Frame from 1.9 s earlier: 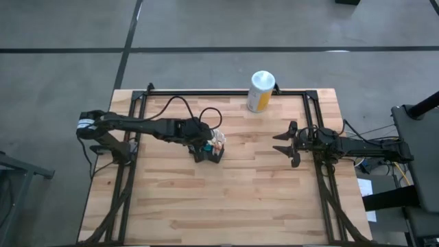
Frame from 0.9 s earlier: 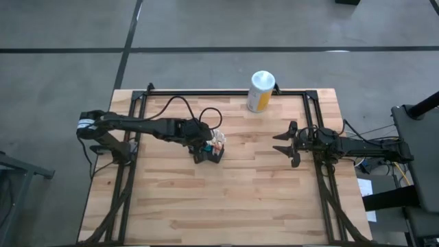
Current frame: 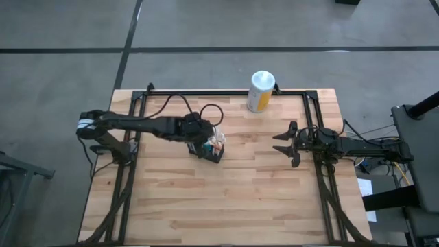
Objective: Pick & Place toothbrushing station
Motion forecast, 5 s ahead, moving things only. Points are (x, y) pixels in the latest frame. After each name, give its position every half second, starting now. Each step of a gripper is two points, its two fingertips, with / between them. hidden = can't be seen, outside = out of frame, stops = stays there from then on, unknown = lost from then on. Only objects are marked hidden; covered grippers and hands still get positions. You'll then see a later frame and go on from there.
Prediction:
robot's left gripper: (208, 134)/(208, 135) (209, 123)/(209, 123) (207, 117)/(208, 117) (192, 123)/(192, 123) (171, 129)/(171, 130) (162, 137)/(162, 138) (172, 147)/(172, 148) stops

